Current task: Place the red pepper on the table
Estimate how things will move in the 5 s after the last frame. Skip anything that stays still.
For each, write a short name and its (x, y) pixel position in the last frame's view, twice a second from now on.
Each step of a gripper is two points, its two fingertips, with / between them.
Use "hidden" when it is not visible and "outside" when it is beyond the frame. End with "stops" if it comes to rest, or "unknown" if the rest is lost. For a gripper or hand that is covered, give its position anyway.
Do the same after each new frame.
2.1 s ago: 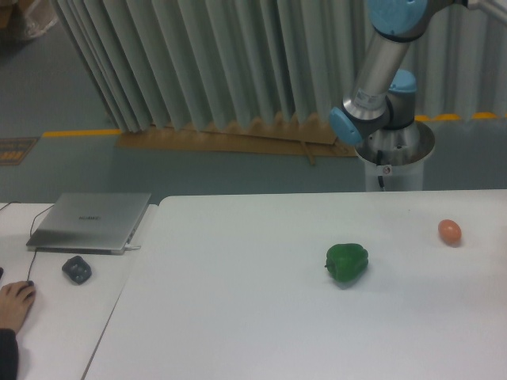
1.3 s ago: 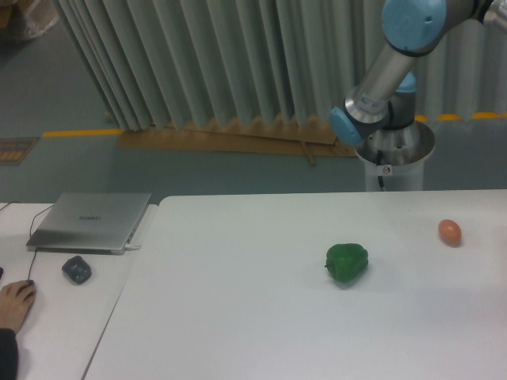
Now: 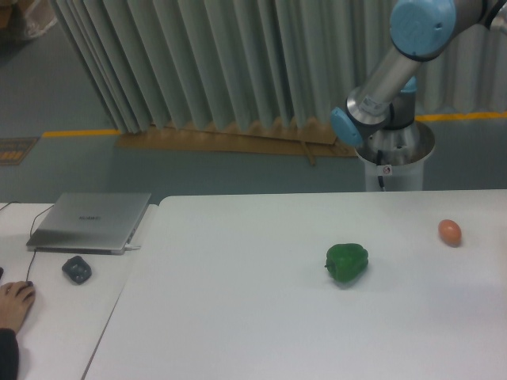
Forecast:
red bell pepper: hidden hidden hidden hidden (504, 291) (421, 316) (401, 318) (398, 307) stops
gripper: outside outside outside outside outside (419, 317)/(403, 302) (412, 317)/(386, 289) (452, 296)/(424, 266) outside outside outside

